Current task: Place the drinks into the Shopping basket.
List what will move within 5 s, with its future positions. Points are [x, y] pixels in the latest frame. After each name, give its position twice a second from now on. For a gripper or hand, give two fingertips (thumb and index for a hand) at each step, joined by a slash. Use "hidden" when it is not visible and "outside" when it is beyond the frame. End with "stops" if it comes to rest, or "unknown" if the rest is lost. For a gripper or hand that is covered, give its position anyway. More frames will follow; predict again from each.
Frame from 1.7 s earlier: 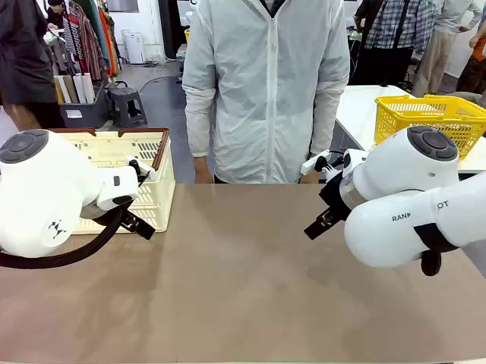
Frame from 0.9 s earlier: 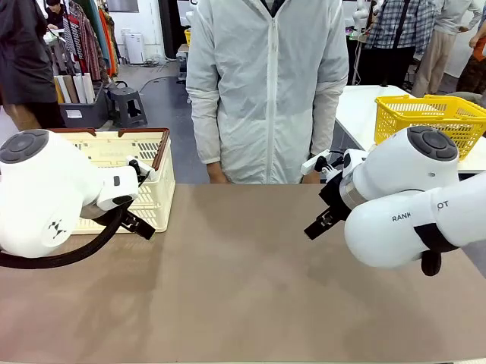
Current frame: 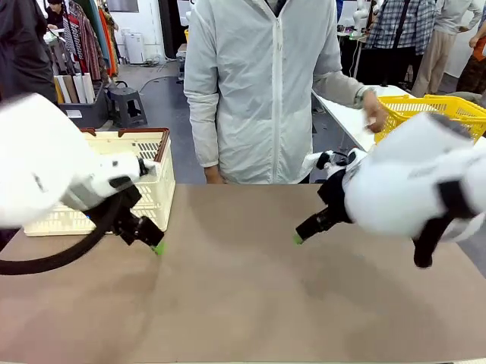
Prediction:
blue Pocari Sweat can: hidden hidden hidden [444, 77] [416, 112] [391, 185] [380, 214] stops
hand on the left: [226, 190]/[220, 200] [224, 190]/[219, 200] [223, 189]/[218, 199] [222, 189]/[216, 199] [220, 188]/[215, 198] [218, 188]/[213, 197] [206, 188]/[201, 198] [190, 190]/[186, 200] [187, 193]/[183, 202] [191, 194]/[187, 203] [215, 191]/[211, 200]
hand on the right: [368, 121]/[371, 130] [392, 103]/[396, 104] [416, 84]/[421, 78] [440, 65]/[446, 52] [414, 98]/[430, 93] [384, 176]/[409, 167] [336, 197]/[353, 195] [286, 184]/[289, 193] [283, 188]/[286, 197] [298, 182]/[303, 190] [356, 139]/[366, 143]
robot's left gripper: [159, 250]/[132, 239] [53, 151]/[57, 175] outside outside outside stops
robot's right gripper: [325, 227]/[298, 239] [412, 166]/[402, 149] outside outside outside outside outside outside [429, 177]/[397, 170] [421, 175]/[391, 172] [411, 184]/[382, 185]

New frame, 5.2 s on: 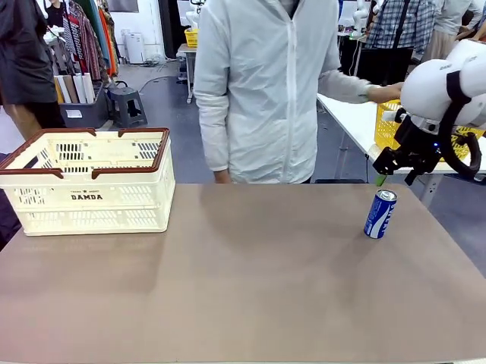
blue Pocari Sweat can: [380, 214] [380, 214] [380, 214] [382, 214] [394, 212] [424, 223] [417, 225] [383, 218] [350, 211] [440, 218] [375, 221]
blue Pocari Sweat can: hidden hidden hidden [414, 74] [337, 115] [269, 138] [231, 172] [203, 221] [175, 270] stops
hand on the left: [232, 191]/[228, 201] [241, 187]/[236, 197] [235, 188]/[229, 198] [235, 184]/[230, 194] [250, 156]/[247, 165] [249, 141]/[249, 157] [234, 168]/[226, 186] [215, 218]/[191, 232] [197, 268]/[156, 279] [200, 264]/[153, 273] [239, 166]/[236, 174]
hand on the right: [406, 97]/[419, 97] outside outside [413, 66]/[425, 52] [335, 100]/[349, 102] [289, 125]/[295, 134] [285, 144]/[288, 154] [295, 164]/[299, 173] [305, 184]/[310, 193] [302, 184]/[307, 193] [293, 190]/[297, 199]
robot's right gripper: [408, 184]/[379, 183] [405, 193]/[375, 191] [402, 204]/[373, 203] [396, 208]/[378, 207] [405, 205]/[386, 205] [457, 218]/[434, 216] [450, 219]/[427, 216] [322, 224]/[297, 227] [369, 203]/[345, 202] [459, 214]/[430, 205] [388, 215]/[362, 210]

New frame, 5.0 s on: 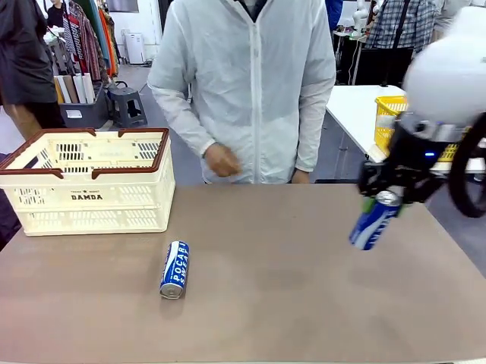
blue Pocari Sweat can: [375, 221] [271, 225] [246, 232] [226, 239] stops
hand on the left: [239, 166]/[236, 174] [194, 196]/[190, 205] outside outside outside outside outside outside outside outside outside
hand on the right: [293, 190]/[297, 199] outside outside [282, 187]/[286, 196] [286, 185]/[290, 194] [290, 182]/[293, 191] [294, 179]/[298, 187] [329, 167]/[334, 171] [383, 147]/[392, 148] [437, 128]/[449, 124] [440, 118]/[453, 113]
robot's left gripper: outside outside outside outside outside outside outside outside outside [74, 144]/[54, 170] [221, 205]/[184, 203]
robot's right gripper: [388, 215]/[362, 210] [286, 218]/[263, 219] [240, 232]/[218, 233] [238, 231]/[215, 233] [244, 217]/[207, 220] [314, 163]/[279, 151] [473, 172]/[472, 132] outside outside stops

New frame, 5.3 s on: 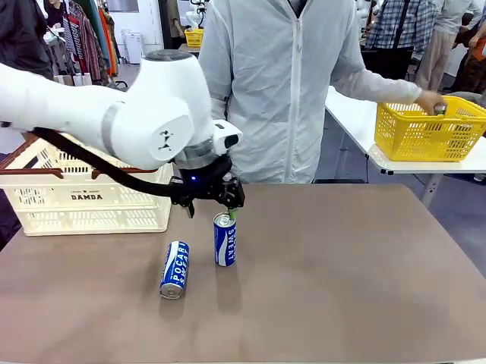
blue Pocari Sweat can: [225, 240] [225, 240] [225, 240] [225, 240] [216, 228] [201, 209] [172, 190] [140, 172] [108, 154] [104, 160] [108, 173]
green and white can: [437, 121] [436, 92] [415, 138] [382, 228] [368, 266] [368, 269] [369, 271] stops
hand on the right: [434, 114]/[446, 108] [442, 81]/[456, 84] [415, 125]/[424, 137] [367, 219]/[367, 236] [348, 256]/[346, 279] [348, 256]/[349, 284] [349, 257]/[351, 288] [349, 258]/[352, 291] [350, 259]/[354, 295] [351, 258]/[354, 296] [351, 255]/[355, 296]
robot's left gripper: [231, 216]/[193, 213] [244, 213]/[207, 211] [242, 223]/[207, 221] [239, 232]/[211, 229] [236, 232]/[215, 230] [224, 215]/[202, 212] [125, 110]/[102, 110] [91, 108]/[72, 110] [106, 139]/[88, 140] [108, 142]/[89, 143] [115, 163]/[97, 163]

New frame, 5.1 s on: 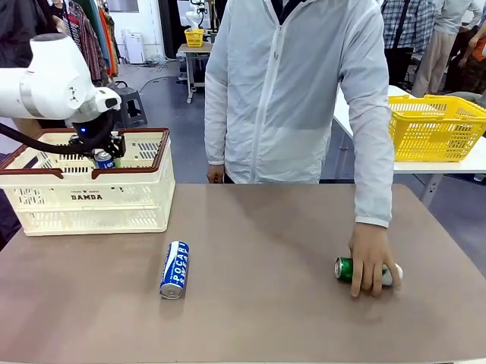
hand on the right: [352, 255]/[355, 296] [350, 256]/[354, 291] [346, 254]/[355, 284] [345, 254]/[358, 289] [344, 258]/[360, 293] [343, 260]/[361, 294] [342, 260]/[361, 295] [342, 252]/[368, 278] [328, 226]/[357, 239] [299, 195]/[303, 204] [296, 194]/[300, 203]
robot's left gripper: [116, 166]/[99, 165] [117, 175]/[98, 174] [121, 170]/[93, 169] [110, 136]/[79, 139] [51, 78]/[41, 111] outside outside outside outside [92, 148]/[72, 181] [174, 204]/[137, 212]

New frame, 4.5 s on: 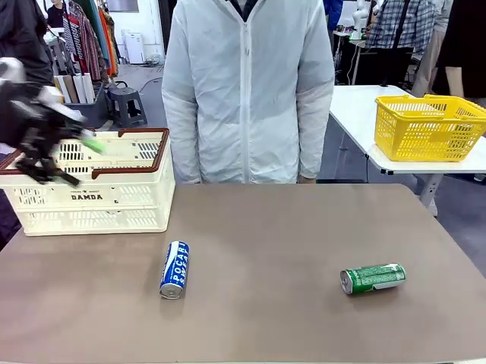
blue Pocari Sweat can: [175, 270] [175, 270] [175, 270] [175, 270] [175, 270] [175, 270] [173, 270] [132, 242] [92, 200] [71, 160] [54, 128]
green and white can: hidden hidden hidden hidden hidden hidden hidden [446, 58] [402, 72] [329, 94] [270, 112]
hand on the right: [299, 195]/[303, 204] [296, 194]/[300, 203] [293, 193]/[297, 202] [319, 161]/[321, 169] [385, 130]/[391, 135] [441, 122]/[453, 124] [445, 129]/[459, 129] [450, 82]/[456, 88] [408, 65]/[407, 76] [332, 88]/[329, 100] [272, 107]/[266, 118]
robot's left gripper: [92, 148]/[72, 181] [174, 204]/[137, 212] [172, 205]/[135, 212] [183, 240]/[146, 243] [190, 261]/[154, 265] [195, 264]/[163, 267] [186, 267]/[165, 269] [169, 252]/[146, 253] [96, 195]/[67, 198] [103, 203]/[75, 204] [76, 120]/[52, 121]

